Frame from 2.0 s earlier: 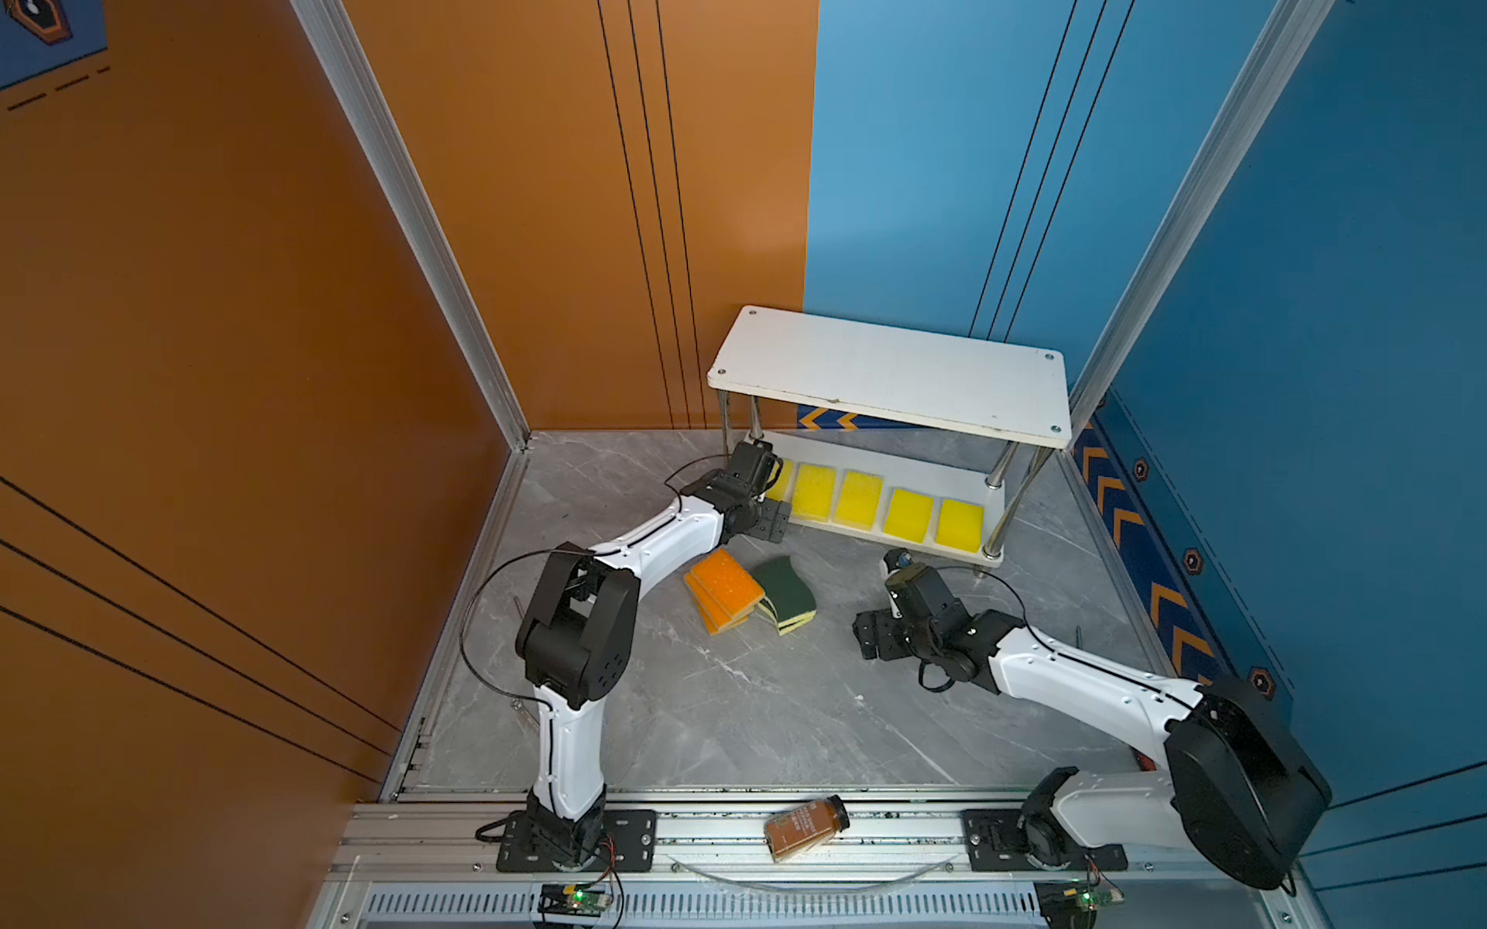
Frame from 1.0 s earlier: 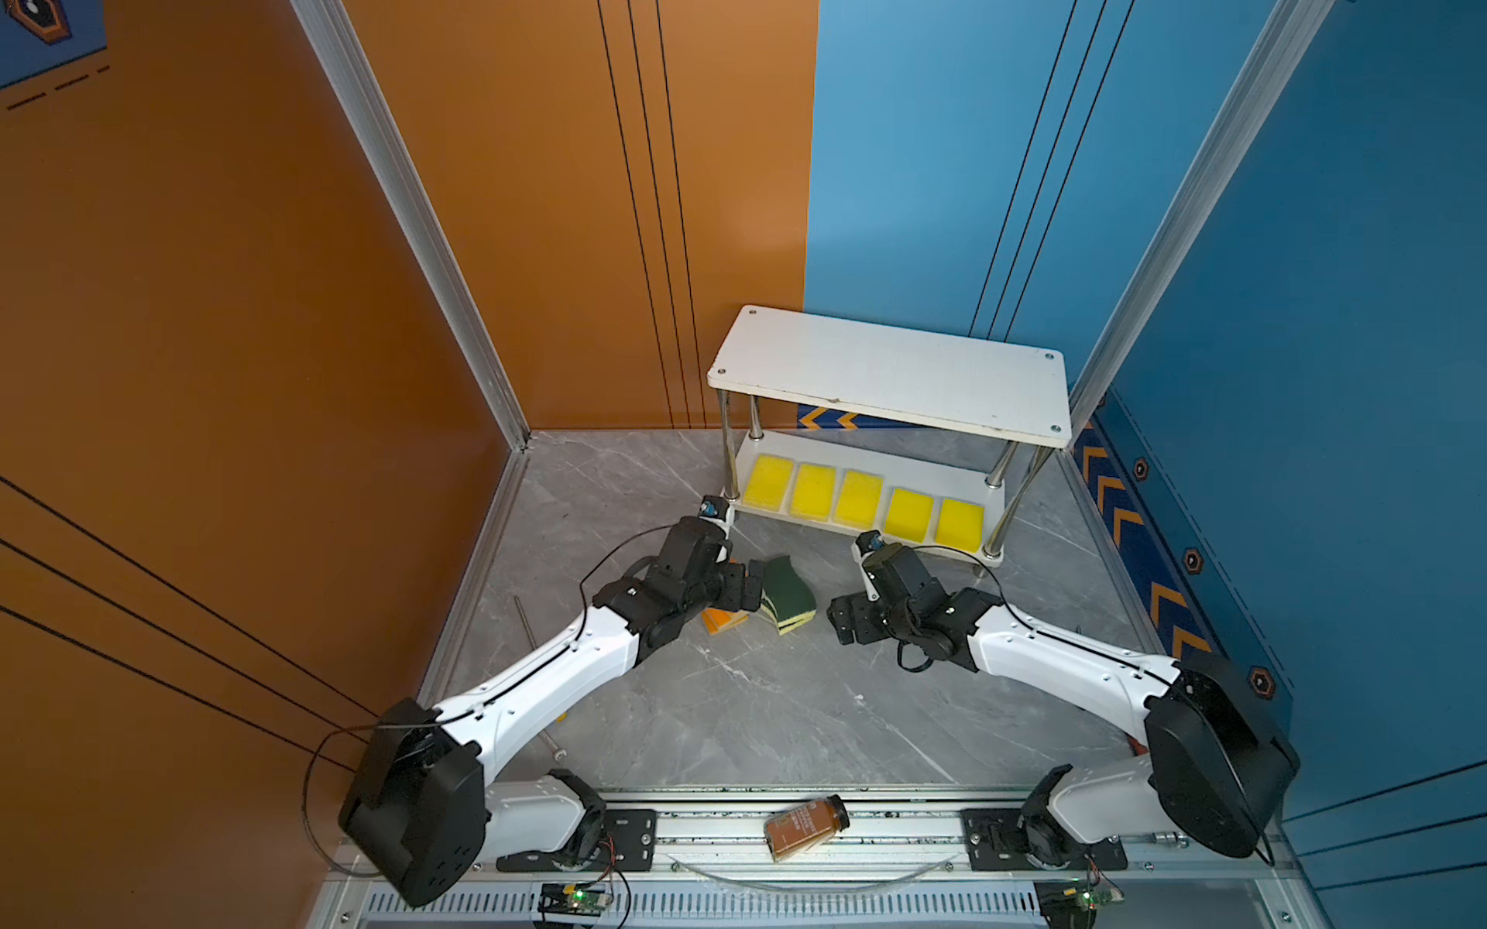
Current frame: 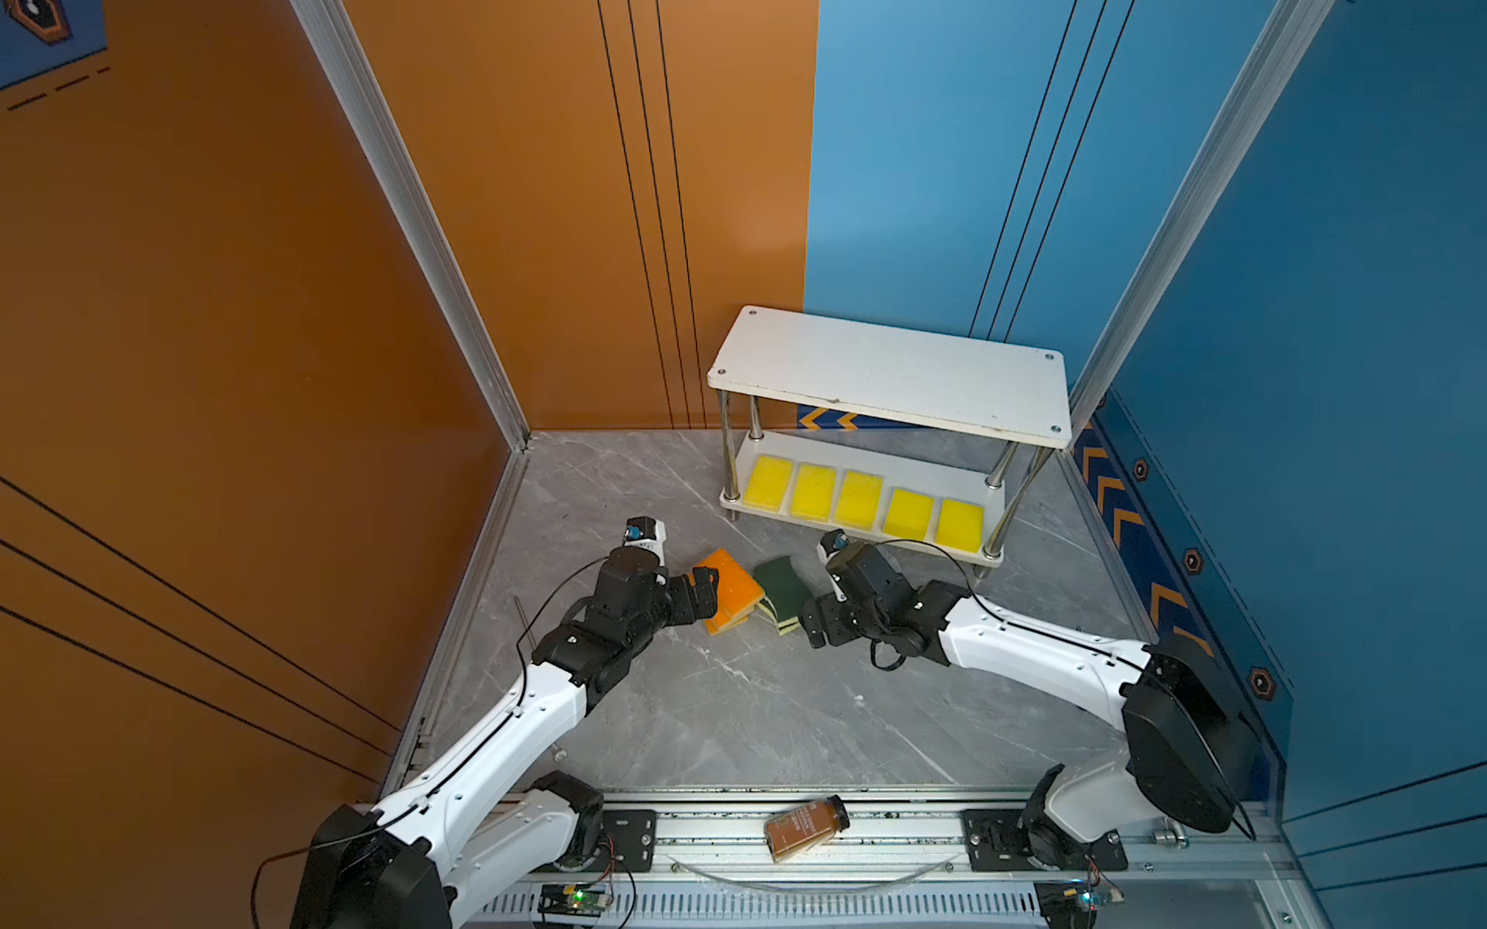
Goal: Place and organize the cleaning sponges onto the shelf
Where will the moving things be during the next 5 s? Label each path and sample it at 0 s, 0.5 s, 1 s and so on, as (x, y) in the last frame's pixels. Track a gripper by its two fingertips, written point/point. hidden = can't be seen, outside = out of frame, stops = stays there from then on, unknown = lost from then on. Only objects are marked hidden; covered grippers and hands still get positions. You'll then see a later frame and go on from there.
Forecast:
green and yellow sponge: (783, 590) (783, 590) (783, 590) (783, 590) (783, 590) (790, 581) (819, 556) (897, 503) (1021, 409) (1064, 372) (1035, 356)
robot's right gripper: (802, 617)/(854, 597) (782, 614)/(831, 593) (770, 616)/(817, 593) (767, 614)/(810, 592) (772, 613)/(809, 594) (780, 613)/(810, 597) (810, 586)/(842, 572) (880, 544)/(917, 532) (1002, 444)/(1047, 447) (1045, 399)/(1089, 413) (1012, 389)/(1052, 402)

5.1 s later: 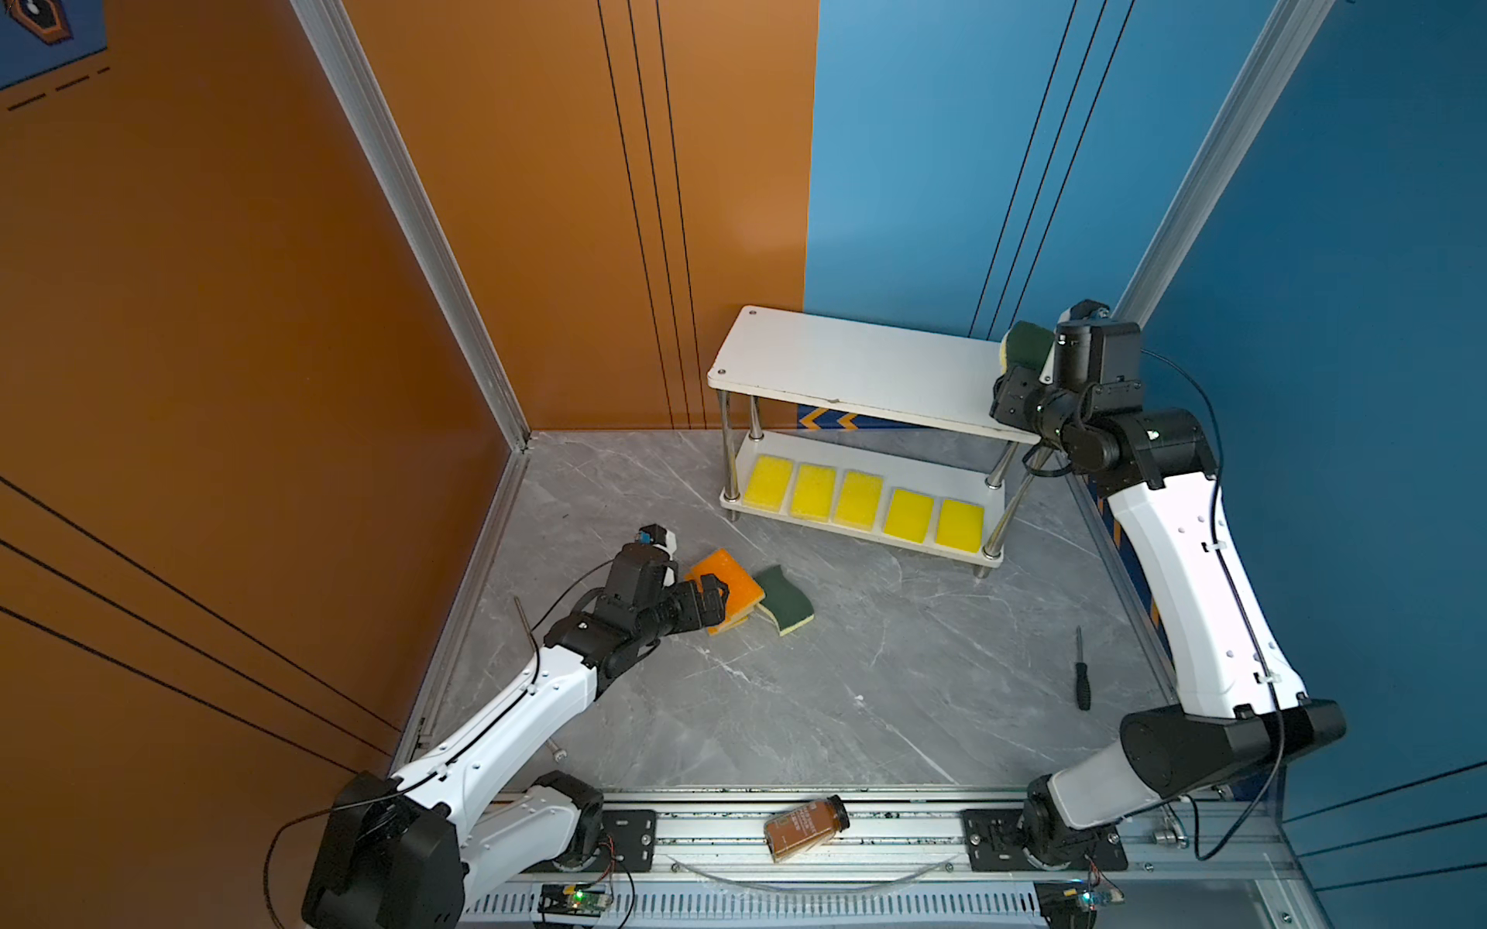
green and yellow sponge: (1027, 353) (1018, 353) (1024, 365) (1026, 372) (1023, 379) (1021, 387) stops
robot's right gripper: (1002, 385)/(1042, 397) (990, 382)/(1032, 391) (994, 392)/(1037, 400) (999, 402)/(1043, 409) (995, 402)/(1044, 410) (989, 400)/(1049, 411) (978, 398)/(1049, 409) (1023, 406)/(1103, 418) (929, 521)/(993, 506) (855, 605)/(905, 569) (804, 628)/(847, 589)

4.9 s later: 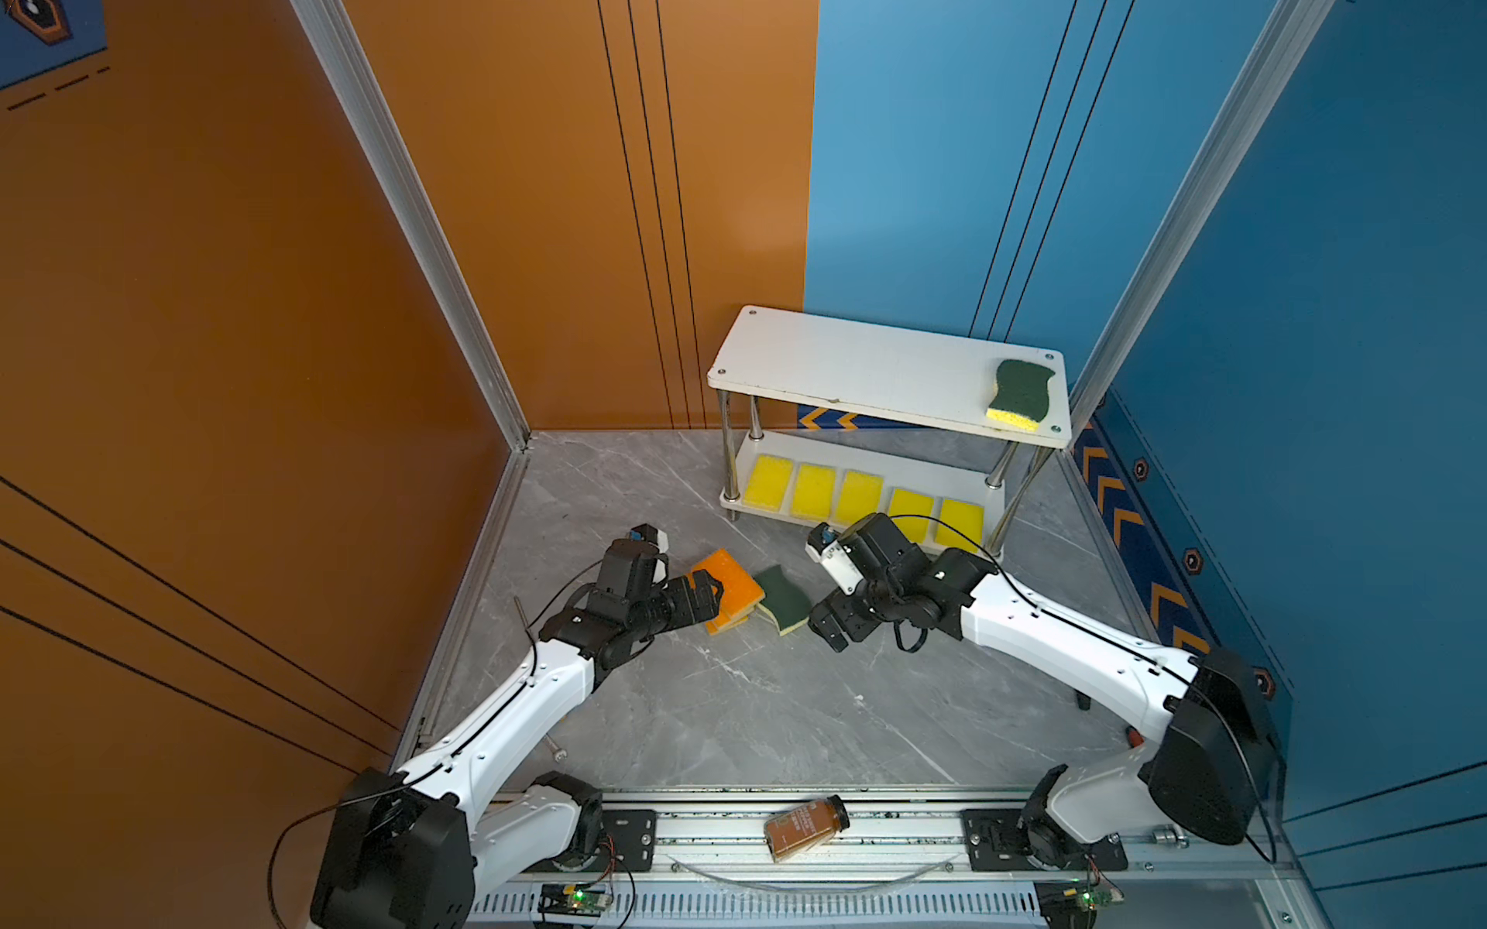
green and yellow sponge: (783, 599) (783, 599) (783, 599) (783, 599) (783, 599) (783, 596) (786, 592) (805, 582) (835, 555) (860, 510) (897, 464)
robot's right gripper: (813, 624)/(858, 585) (784, 640)/(824, 601) (769, 637)/(808, 599) (763, 630)/(803, 594) (766, 623)/(807, 590) (770, 624)/(809, 595) (782, 622)/(813, 599) (814, 608)/(842, 589) (842, 583)/(873, 566) (870, 537)/(903, 524) (902, 496)/(936, 488)

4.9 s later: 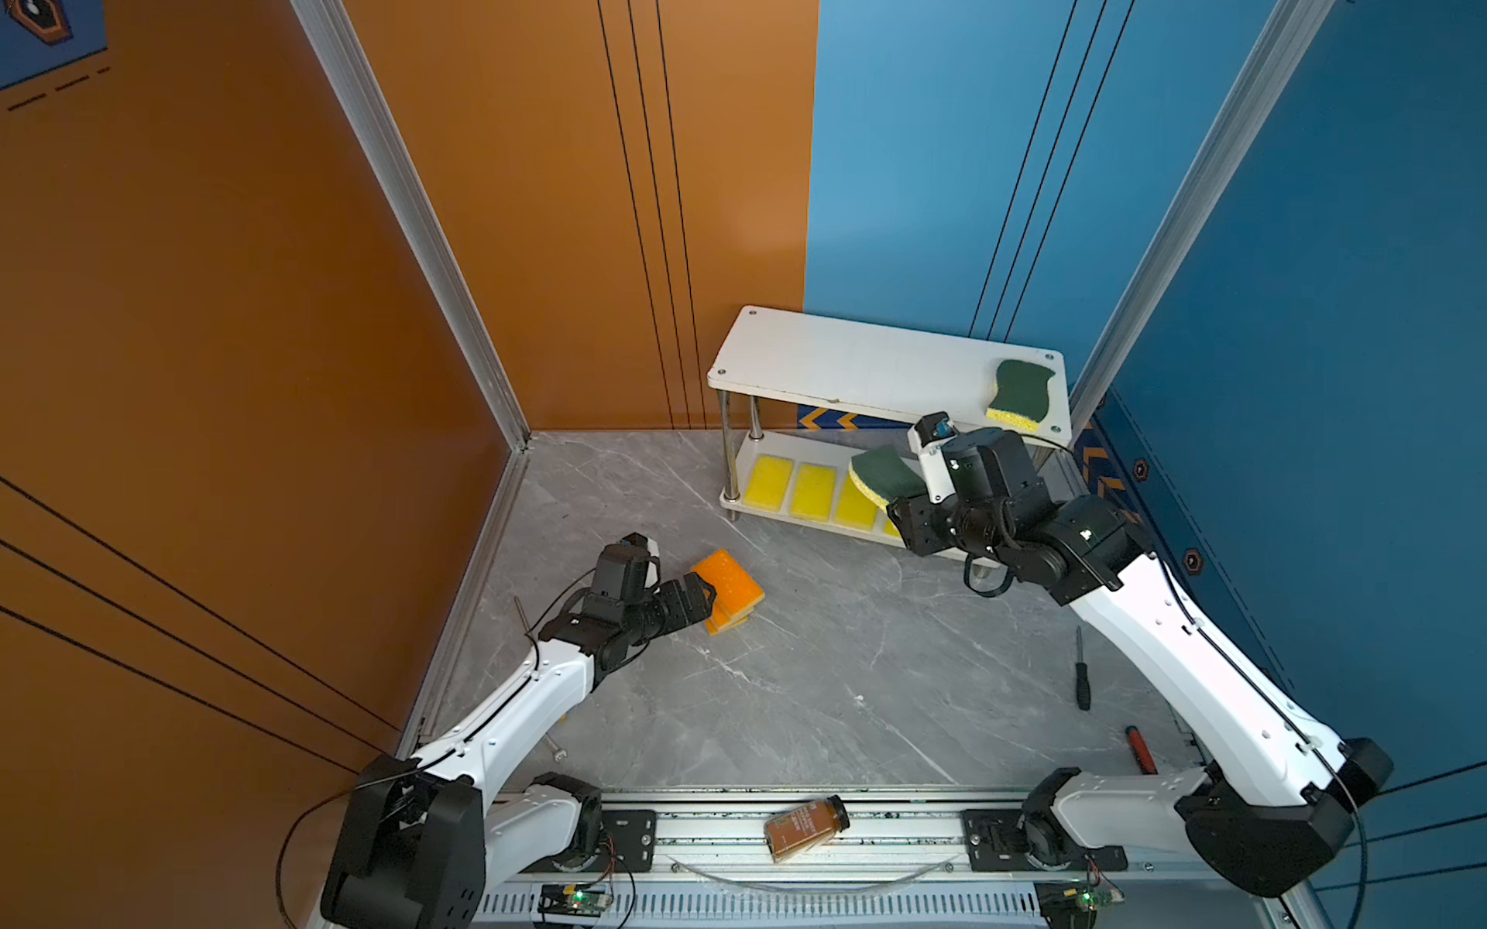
green and yellow sponge: (885, 481) (929, 418) (965, 369) (959, 345) (958, 337) (959, 341) (958, 353) (959, 360) stops
robot's right gripper: (892, 509)/(927, 499) (931, 452)/(967, 447) (967, 402)/(1002, 403) (955, 374)/(987, 381) (944, 365)/(971, 376) (944, 365)/(972, 377) (946, 376)/(974, 386) (946, 381)/(973, 392) stops

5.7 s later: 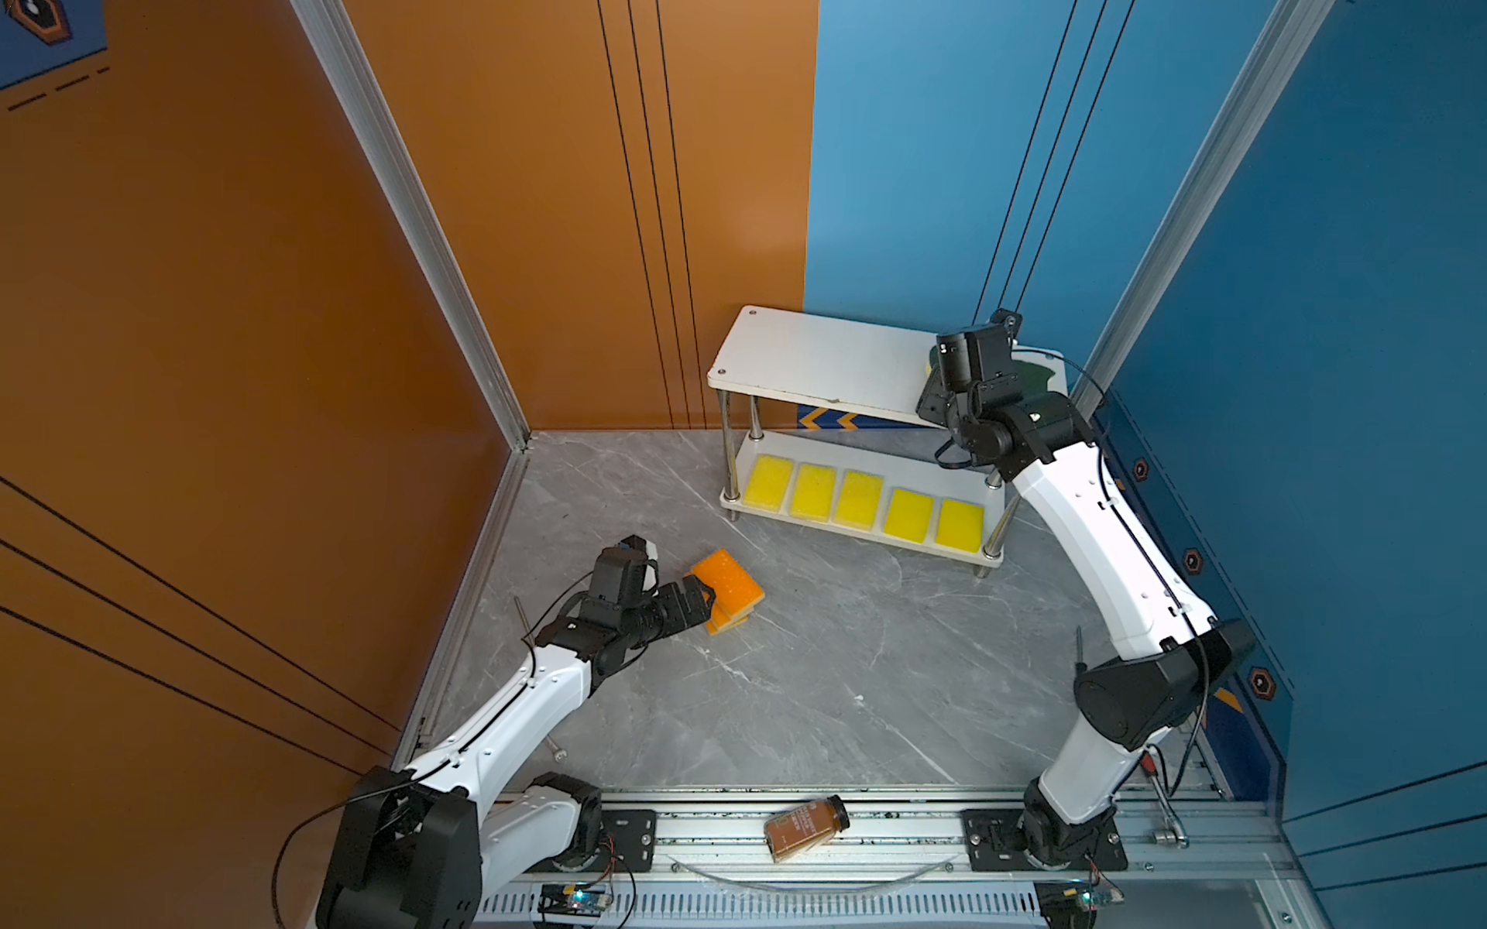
robot's right gripper: (939, 385)/(982, 400) (935, 385)/(983, 400) (929, 382)/(977, 397) (933, 384)/(984, 399) (930, 386)/(992, 401) (946, 397)/(1015, 409) (875, 486)/(935, 474) (806, 590)/(855, 562) (785, 599)/(832, 574) (778, 583)/(826, 561) (754, 594)/(800, 567)

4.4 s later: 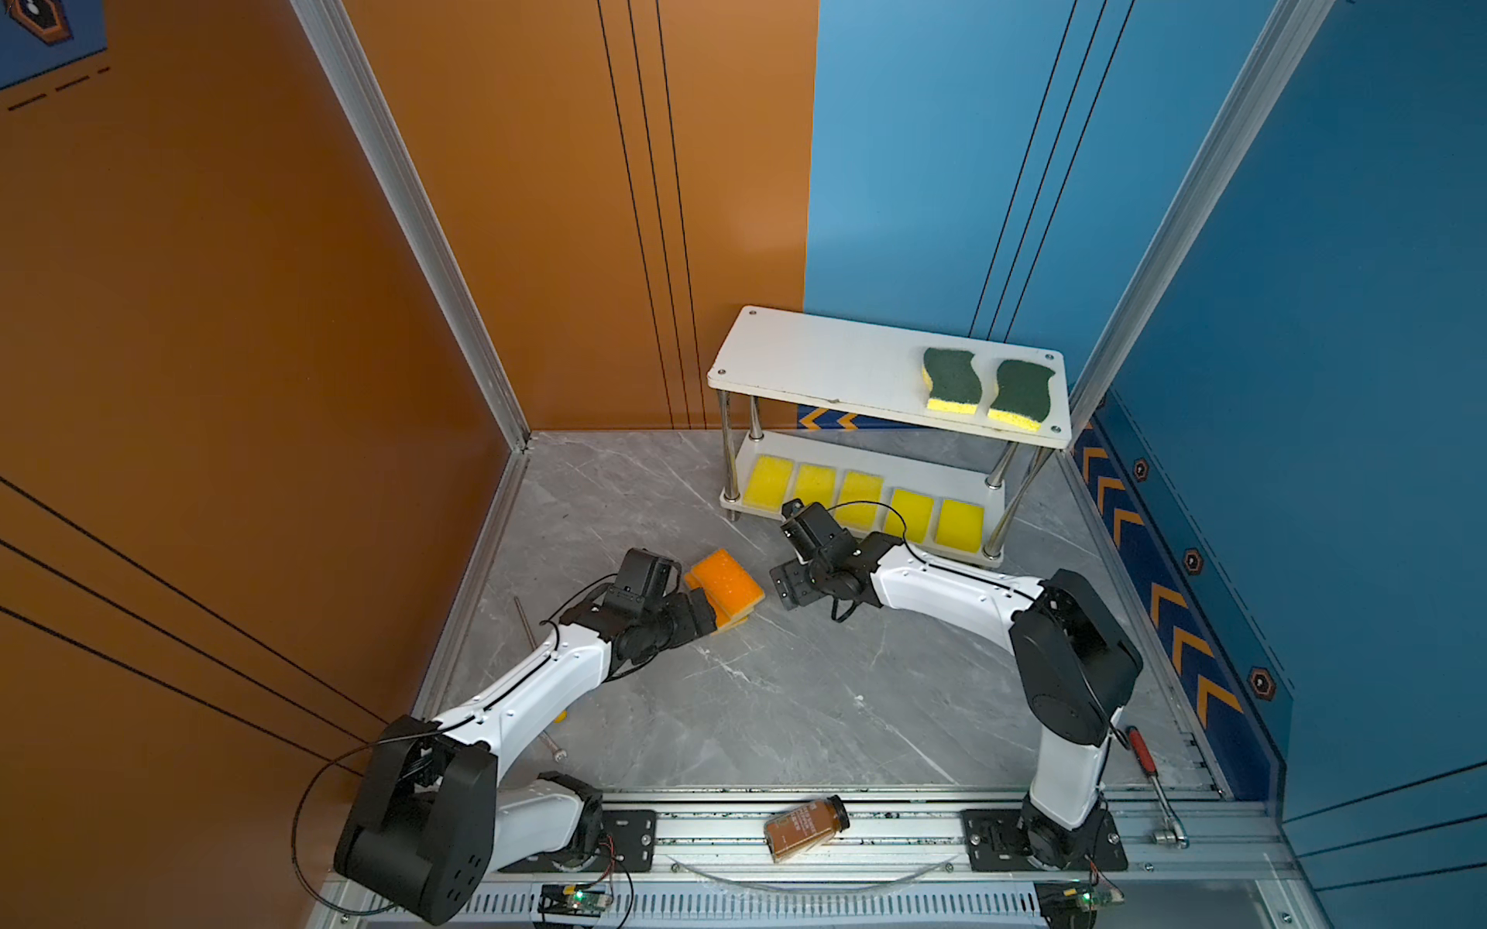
robot's left gripper: (664, 637)/(714, 615) (665, 636)/(715, 615) (664, 630)/(715, 609) (671, 626)/(723, 611) (681, 616)/(738, 610) (683, 615)/(740, 612) (687, 613)/(745, 614) (685, 615)/(738, 617) (687, 618)/(732, 617) (690, 618)/(729, 618) (691, 605)/(728, 605)
robot's right gripper: (781, 583)/(829, 561) (761, 591)/(807, 566) (739, 613)/(781, 585) (781, 604)/(825, 586) (795, 599)/(839, 582) stops

